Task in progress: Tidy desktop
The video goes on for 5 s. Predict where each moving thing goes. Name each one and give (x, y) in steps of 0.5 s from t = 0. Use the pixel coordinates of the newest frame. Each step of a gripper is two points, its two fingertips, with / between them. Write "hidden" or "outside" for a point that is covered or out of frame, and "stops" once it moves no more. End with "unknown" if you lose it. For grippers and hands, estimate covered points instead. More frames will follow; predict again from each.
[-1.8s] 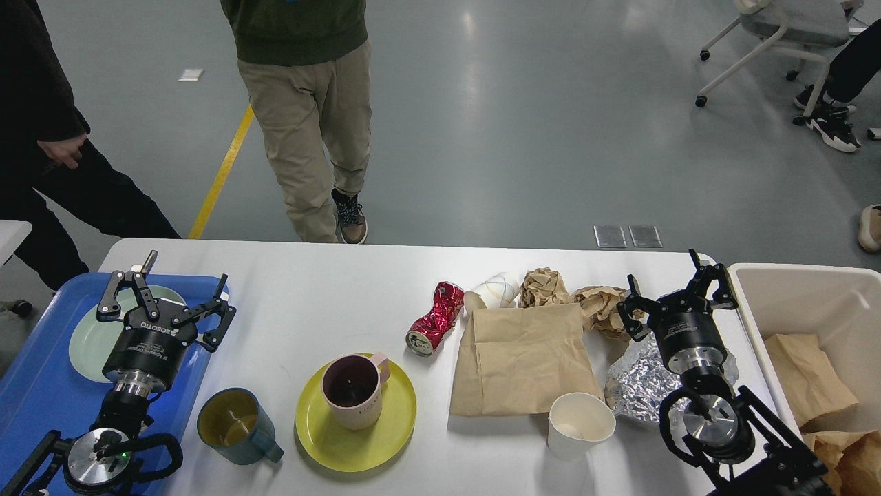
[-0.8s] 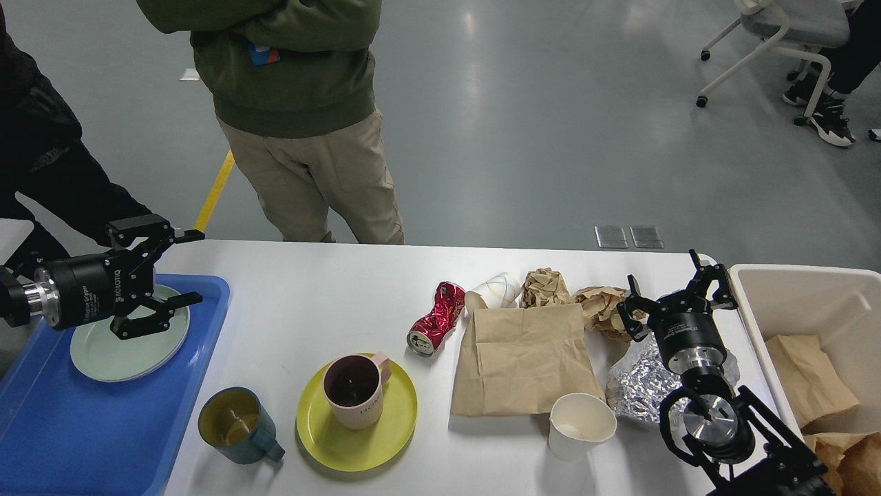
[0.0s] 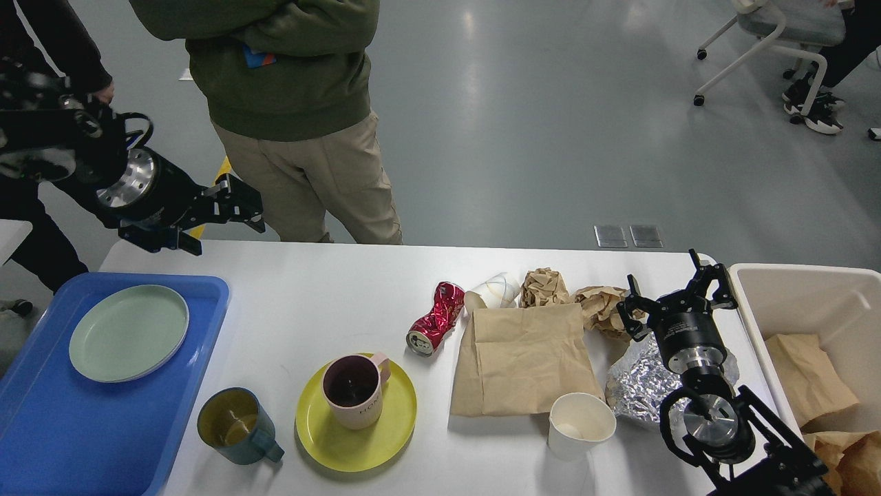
teal mug: (240, 427) (240, 427) (240, 427) (240, 427) (240, 427) (240, 427) (240, 428) (241, 429) (242, 431) (216, 399) (169, 347)
robot's left gripper: (259, 226)/(201, 245) (271, 275)/(197, 273) (279, 270)/(190, 288) (250, 274)/(161, 293) (234, 336)/(161, 357) (201, 410)/(135, 433) (228, 426)/(173, 447) (215, 423)/(200, 429) (212, 438)/(212, 438) (187, 413)/(187, 413) (133, 316)/(133, 316)

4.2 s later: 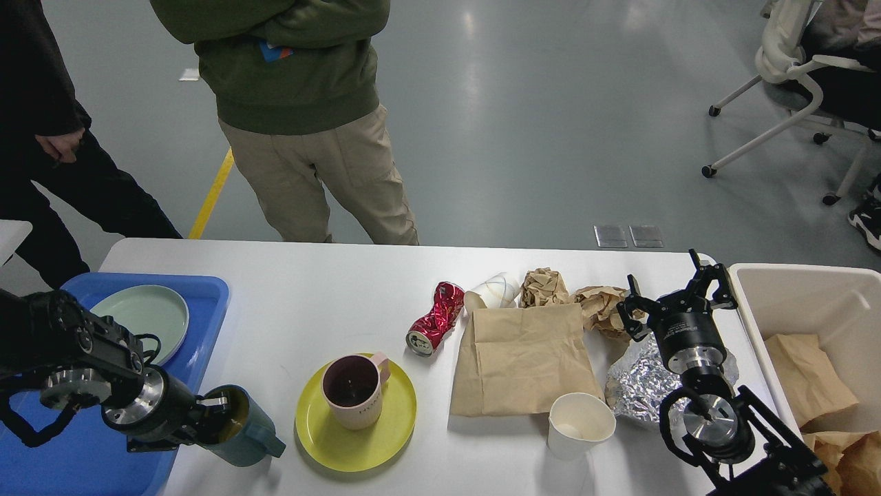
teal mug: (241, 426) (193, 374) (146, 323) (76, 324) (19, 400) (23, 426) (25, 438) stops
robot's left gripper: (210, 442)/(210, 442) (165, 367)/(165, 367) (115, 305)/(115, 305) (30, 350)/(30, 350) outside outside outside outside outside (80, 263)/outside (237, 263)/(148, 272)

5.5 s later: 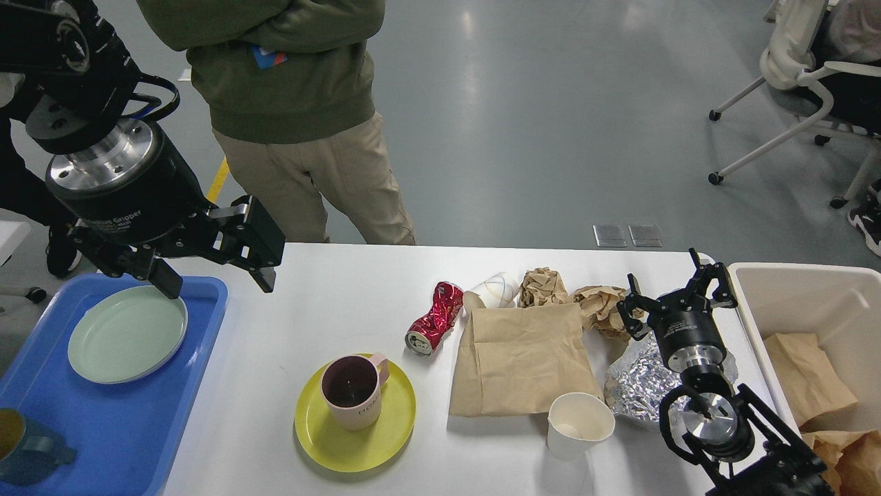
pink mug: (354, 391) (354, 391) (354, 391) (354, 391) (354, 391) (353, 392) (344, 392) (325, 365) (289, 284) (227, 275) (93, 330)
robot's left gripper: (268, 279)/(183, 285) (294, 303)/(217, 308) (342, 379)/(283, 384) (349, 391)/(295, 398) (341, 393)/(299, 401) (332, 393)/(320, 396) (321, 402)/(321, 402) (294, 380)/(294, 380) (265, 292)/(265, 292) (190, 279)/(190, 279) (67, 347)/(67, 347)

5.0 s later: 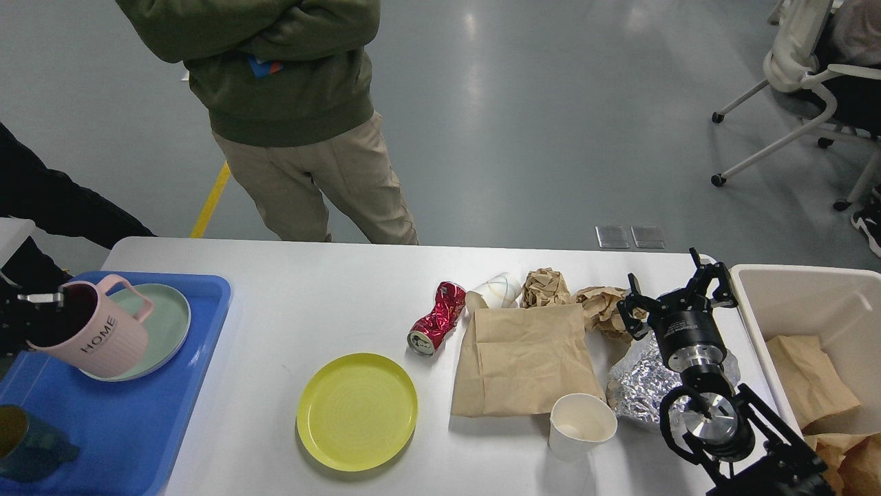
pink mug: (92, 327) (115, 394) (105, 425) (118, 444) stops
robot's left gripper: (66, 343)/(66, 343) (88, 395)/(88, 395) (78, 442)/(78, 442) (106, 433)/(54, 451) (76, 417)/(7, 443) (81, 327)/outside (257, 240)/(177, 250) (281, 247)/(199, 255) (299, 253)/(222, 266) (310, 321)/(252, 342) (318, 369)/(267, 396)

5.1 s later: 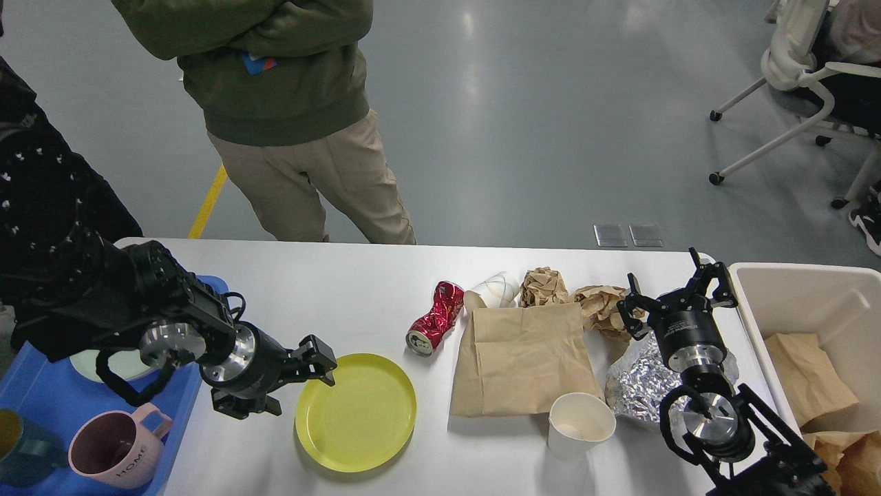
yellow plate: (355, 412) (355, 412) (355, 412) (355, 412) (356, 412) (357, 411) (355, 399) (342, 332) (300, 289) (143, 278) (110, 309)
robot's left gripper: (324, 377)/(274, 404) (318, 406)/(270, 430) (316, 407)/(272, 427) (308, 418)/(290, 425) (303, 423)/(296, 425) (299, 429)/(299, 429) (293, 418)/(293, 418) (275, 337)/(275, 337) (228, 293)/(228, 293) (73, 317)/(73, 317) (56, 357)/(56, 357)

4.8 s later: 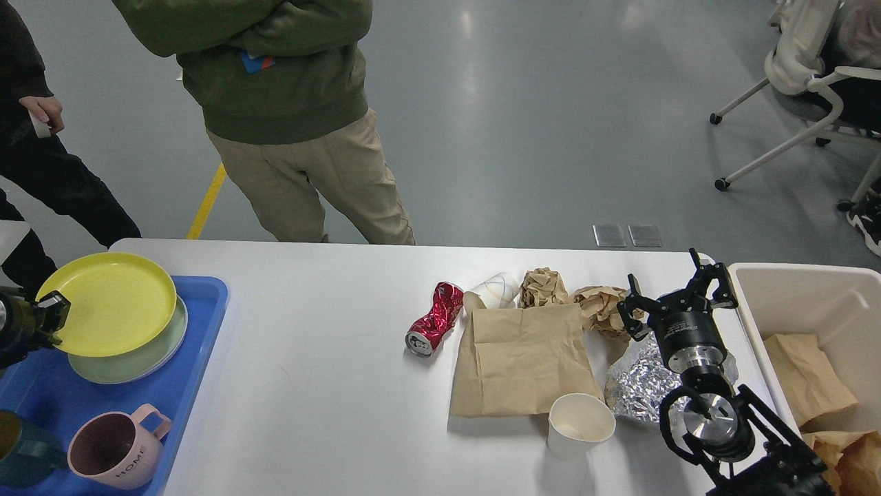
yellow plate: (106, 304) (118, 318) (137, 330) stops
robot's left gripper: (50, 331)/(50, 331) (63, 353)/(63, 353) (97, 338)/(52, 378) (136, 263)/(106, 311) (216, 164)/(247, 215) (214, 210)/(270, 234) (202, 227)/(259, 250) (211, 227)/(268, 249) (240, 222)/(294, 246) (247, 224)/(301, 248) (215, 226)/(270, 251)

